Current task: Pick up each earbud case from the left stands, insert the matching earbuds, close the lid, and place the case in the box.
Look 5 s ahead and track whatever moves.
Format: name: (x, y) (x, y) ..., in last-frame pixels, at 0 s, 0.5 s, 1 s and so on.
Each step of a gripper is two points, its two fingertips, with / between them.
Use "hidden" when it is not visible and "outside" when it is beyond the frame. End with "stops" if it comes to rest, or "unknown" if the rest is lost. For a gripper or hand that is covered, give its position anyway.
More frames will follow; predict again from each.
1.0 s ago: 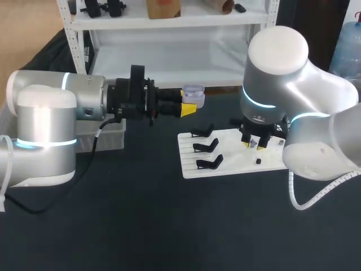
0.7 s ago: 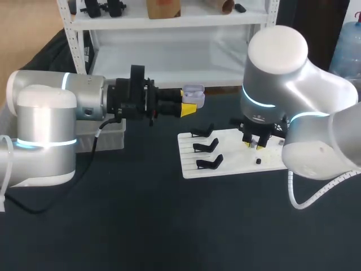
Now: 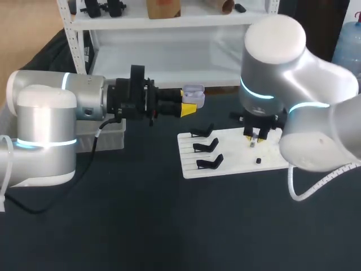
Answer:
lavender earbud: (254, 138) (258, 116) (239, 96) (218, 90) (197, 87) (194, 90) (192, 92) (191, 93) stops
robot's right gripper: (253, 138)/(259, 140) (254, 118)/(260, 117) (233, 95)/(240, 94) (208, 91)/(214, 89) (192, 88)/(198, 86) (189, 91)/(195, 88) (188, 94)/(194, 91) (189, 95)/(194, 92) (186, 96)/(195, 92) (186, 95)/(196, 90) (190, 73)/(201, 69)

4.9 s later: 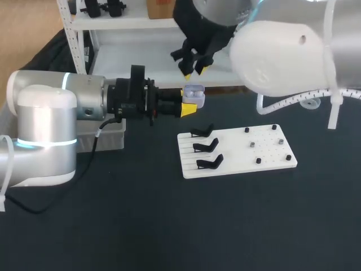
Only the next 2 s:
lavender earbud case: (193, 97) (193, 97) (193, 99) (191, 97) (127, 81)
robot's left gripper: (195, 100)/(196, 106) (195, 100)/(196, 106) (195, 100)/(196, 106) (193, 98)/(193, 104) (129, 73)/(131, 80)
robot's right gripper: (188, 77)/(198, 72) (195, 80)/(205, 76) (198, 86)/(208, 83) (205, 73)/(224, 70) (219, 87)/(252, 83)

